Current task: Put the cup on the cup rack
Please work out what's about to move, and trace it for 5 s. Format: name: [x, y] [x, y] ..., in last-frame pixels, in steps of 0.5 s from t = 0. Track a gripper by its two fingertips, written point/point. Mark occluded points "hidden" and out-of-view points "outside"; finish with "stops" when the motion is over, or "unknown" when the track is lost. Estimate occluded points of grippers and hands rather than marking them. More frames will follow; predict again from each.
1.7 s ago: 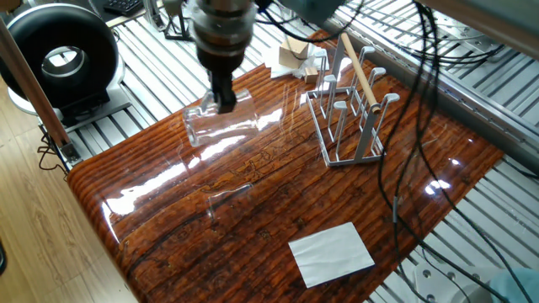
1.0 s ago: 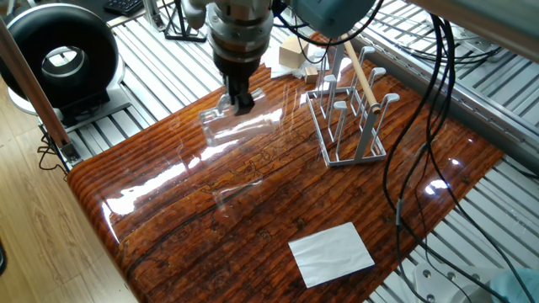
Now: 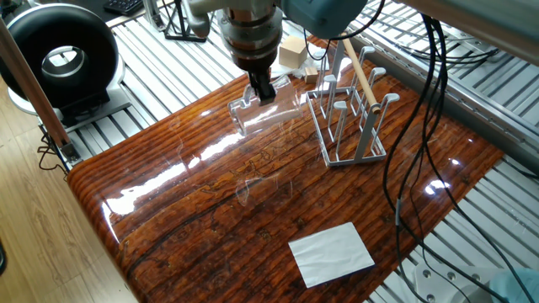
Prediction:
clear glass mug: [264, 106] [268, 102] [270, 98] [269, 95] [269, 92] [267, 90] [273, 89] [283, 88] [289, 89] [297, 90] [300, 91]
gripper: [258, 93]/[258, 92] [262, 90]/[262, 89] [265, 84]/[265, 84] [265, 83]/[265, 83] [264, 76]/[264, 75] [264, 72]/[263, 71] [269, 72]/[269, 72] [277, 72]/[277, 72] [286, 74]/[286, 74] [292, 75]/[292, 74] [294, 77]/[294, 76]

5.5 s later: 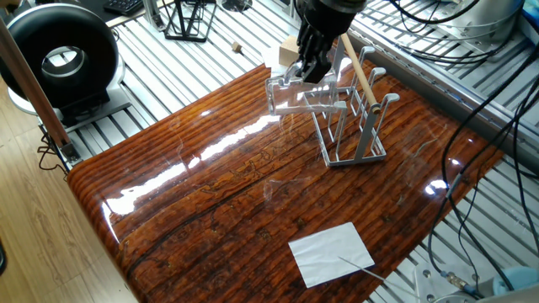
clear glass mug: [302, 92] [308, 91] [313, 90] [319, 88] [323, 87] stops
gripper: [298, 78]/[298, 78] [306, 76]/[306, 75] [311, 75]/[311, 74] [320, 72]/[320, 72] [329, 70]/[329, 70] [335, 71]/[335, 70] [341, 69]/[341, 69] [343, 68]/[343, 67] [342, 67]/[342, 67] [341, 67]/[341, 66] [339, 70]/[338, 70]

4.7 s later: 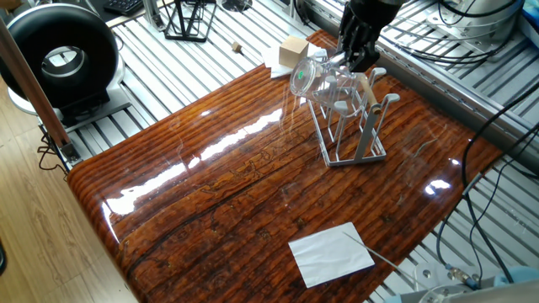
gripper: [340, 68]/[340, 67] [338, 71]/[338, 71] [337, 73]/[337, 73] [337, 75]/[336, 75] [336, 77]/[336, 77] [333, 79]/[333, 78] [333, 78]/[333, 78] [332, 76]/[331, 75] [331, 76]/[330, 72] stops

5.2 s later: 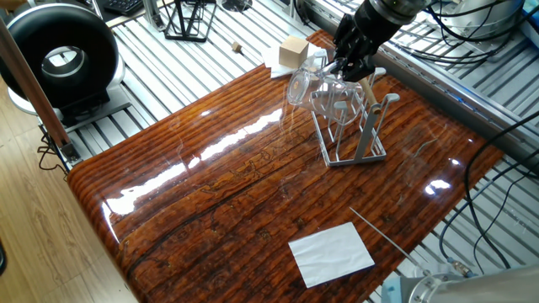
clear glass mug: [323, 93] [323, 93] [323, 93] [323, 93] [323, 93] [323, 89] [321, 86] [317, 82] [311, 77] [304, 72] [301, 72]
gripper: [331, 77]/[329, 71] [330, 77]/[328, 71] [331, 79]/[328, 70] [330, 79]/[328, 70] [329, 74]/[328, 74] [325, 71]/[325, 71] [322, 68]/[322, 68] [316, 64]/[316, 63] [311, 59]/[311, 58] [305, 55]/[305, 55] [301, 54]/[301, 54]

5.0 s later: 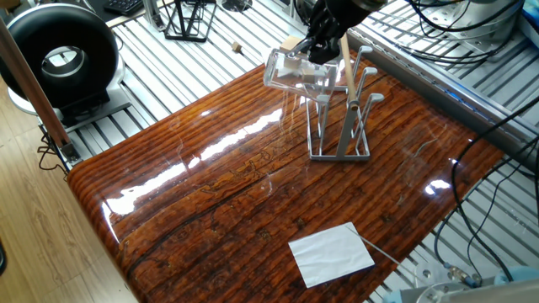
clear glass mug: [301, 72] [301, 73] [299, 77] [296, 79] [292, 81] [291, 82] [286, 89] [285, 92] [284, 90] [283, 87] [281, 83]
gripper: [301, 54]/[301, 54] [300, 56]/[300, 56] [299, 60]/[299, 60] [293, 62]/[293, 61] [289, 62]/[290, 62] [287, 63]/[288, 63] [284, 70]/[284, 70] [280, 73]/[280, 73] [281, 71]/[281, 71] [279, 67]/[279, 67] [279, 64]/[279, 64]

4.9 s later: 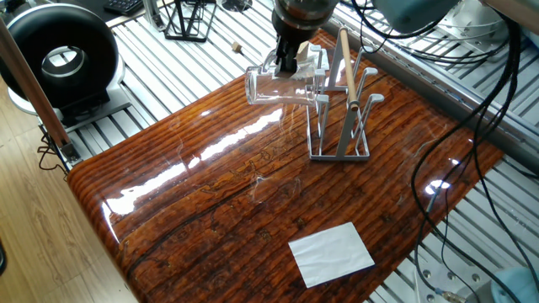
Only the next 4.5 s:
clear glass mug: [281, 83] [282, 82] [281, 83] [279, 94] [279, 108] [276, 112] [270, 113] [279, 107] [286, 106] [289, 108]
gripper: [278, 64]/[278, 64] [278, 62]/[278, 61] [278, 63]/[278, 62] [275, 76]/[275, 75] [275, 91]/[275, 91] [271, 96]/[271, 96] [264, 97]/[264, 96] [273, 90]/[273, 89] [283, 86]/[283, 86] [286, 85]/[286, 85]

